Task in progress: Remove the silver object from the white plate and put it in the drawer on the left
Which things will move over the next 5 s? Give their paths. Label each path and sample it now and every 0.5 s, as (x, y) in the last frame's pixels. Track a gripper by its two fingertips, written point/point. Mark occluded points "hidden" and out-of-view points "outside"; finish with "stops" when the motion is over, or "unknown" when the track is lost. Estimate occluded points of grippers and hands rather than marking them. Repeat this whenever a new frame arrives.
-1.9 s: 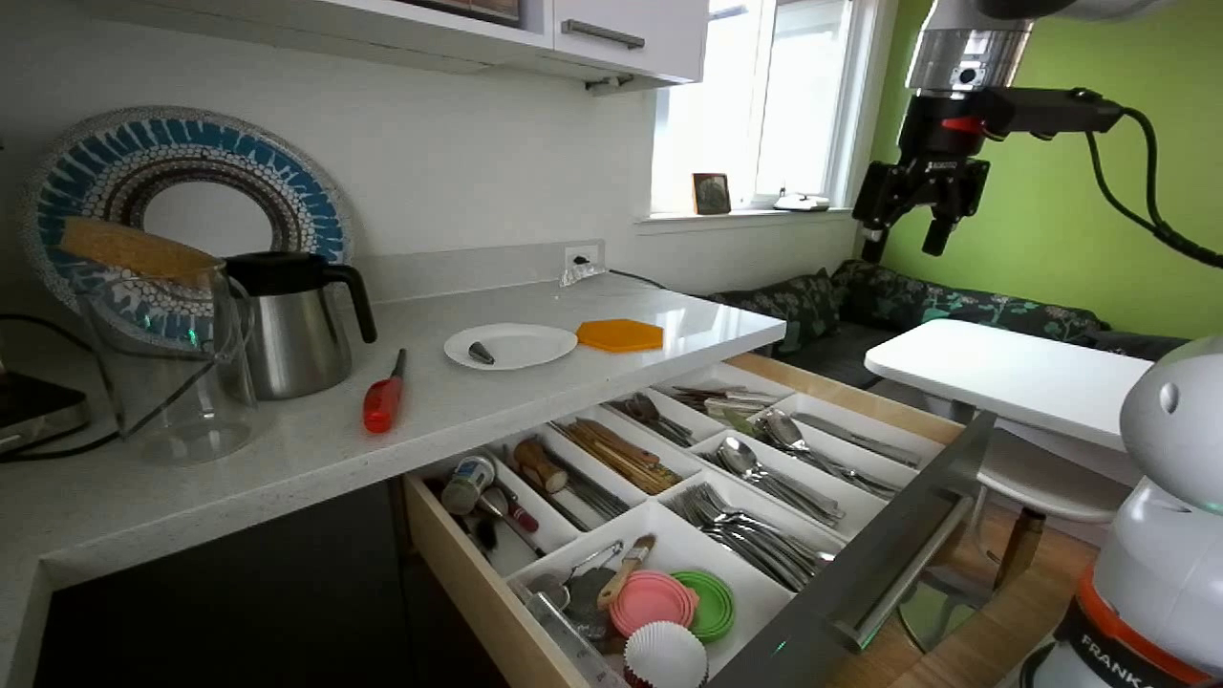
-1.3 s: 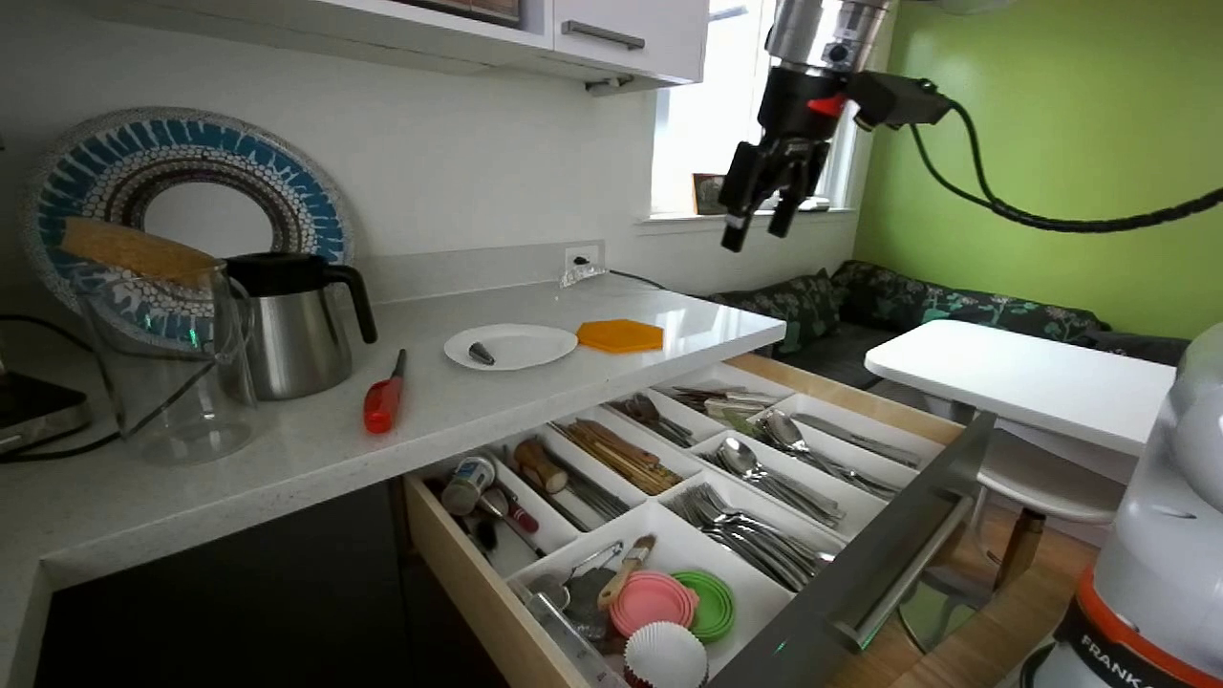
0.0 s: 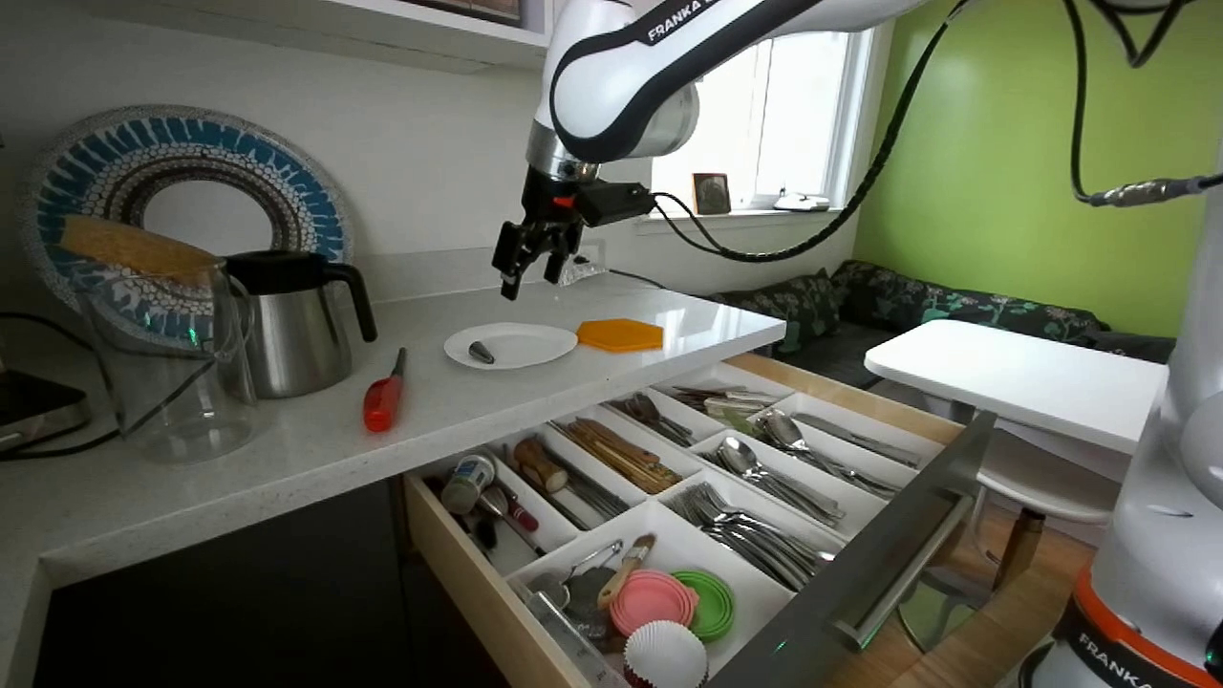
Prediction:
gripper: (549, 282)/(511, 298) (546, 281)/(508, 297) (543, 285)/(504, 300) (528, 315)/(483, 325) (516, 331)/(469, 342) (506, 343)/(469, 352) (502, 349)/(475, 355) (493, 353)/(477, 357) (490, 351)/(476, 354) stops

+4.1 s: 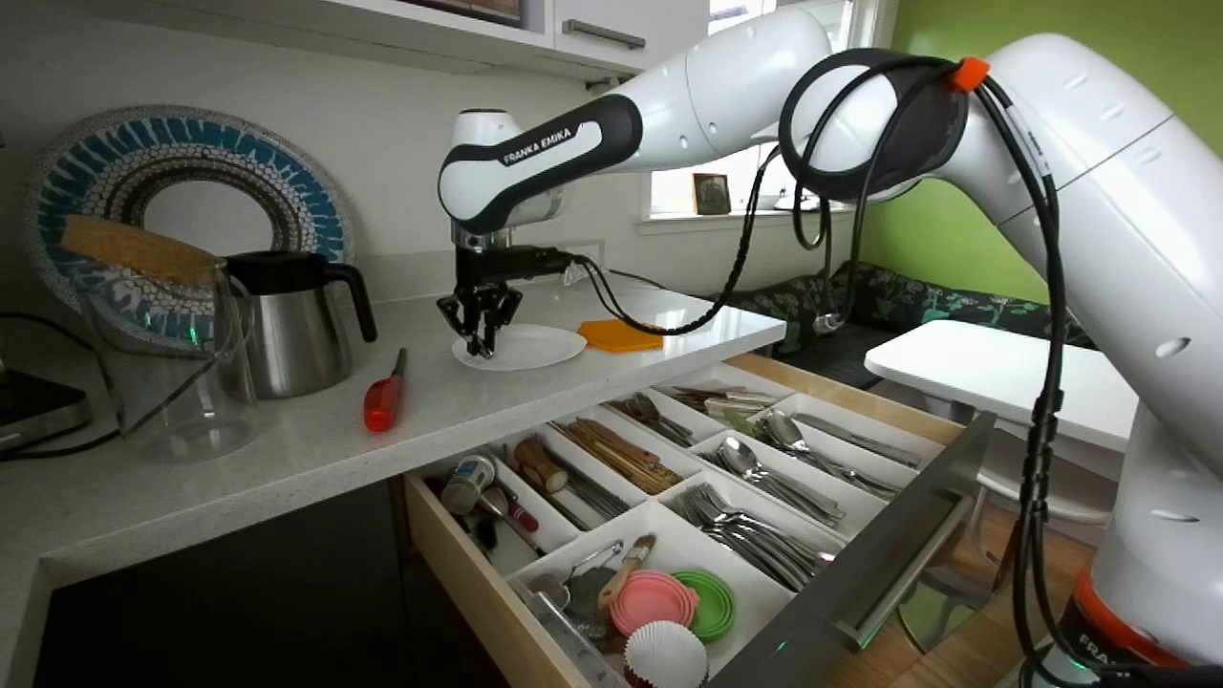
small silver metal object: (481, 350) (484, 346) (488, 345) (509, 370) (530, 395) (546, 422) (541, 456) (536, 490) (532, 499) (517, 505) (517, 511)
gripper: (489, 349)/(475, 353) (483, 343)/(469, 348) (490, 341)/(476, 346) (516, 376)/(502, 383) (548, 413)/(536, 421) (544, 413)/(532, 421) (535, 461)/(523, 470) (538, 491)/(524, 501) (535, 495)/(520, 504) (522, 495)/(508, 504) (514, 498)/(496, 509)

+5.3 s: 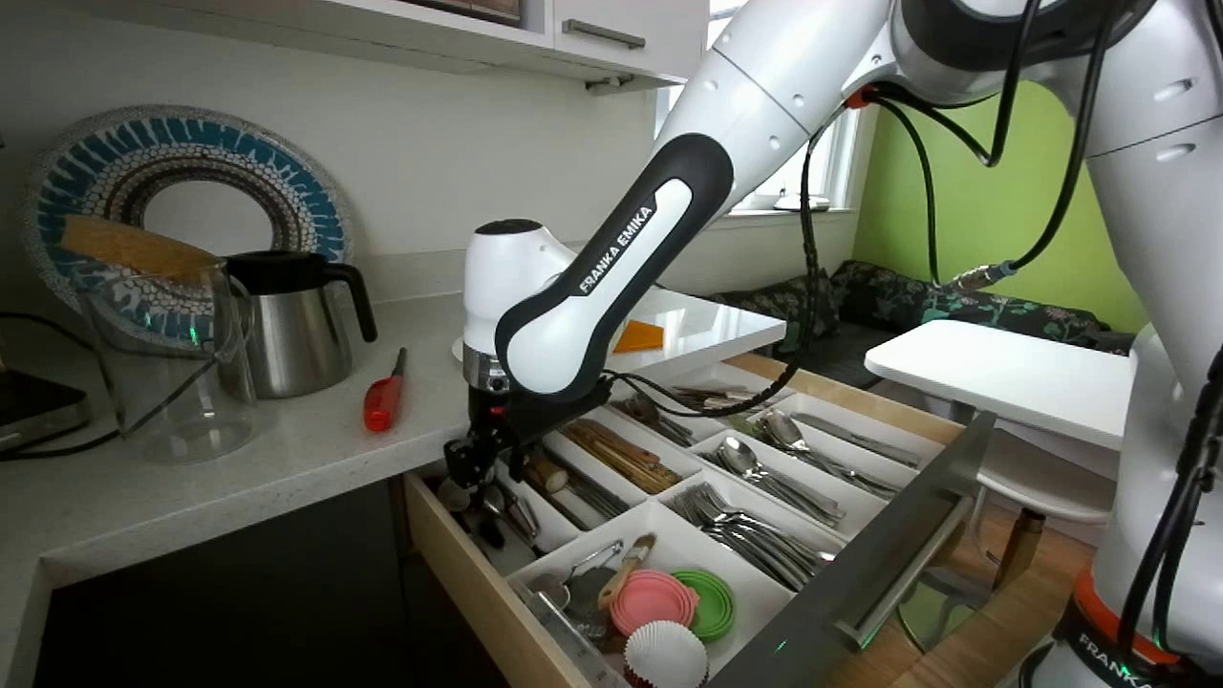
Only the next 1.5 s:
gripper: (513, 479)/(479, 500) (513, 448)/(461, 481) (538, 435)/(488, 469) (591, 368)/(545, 393)

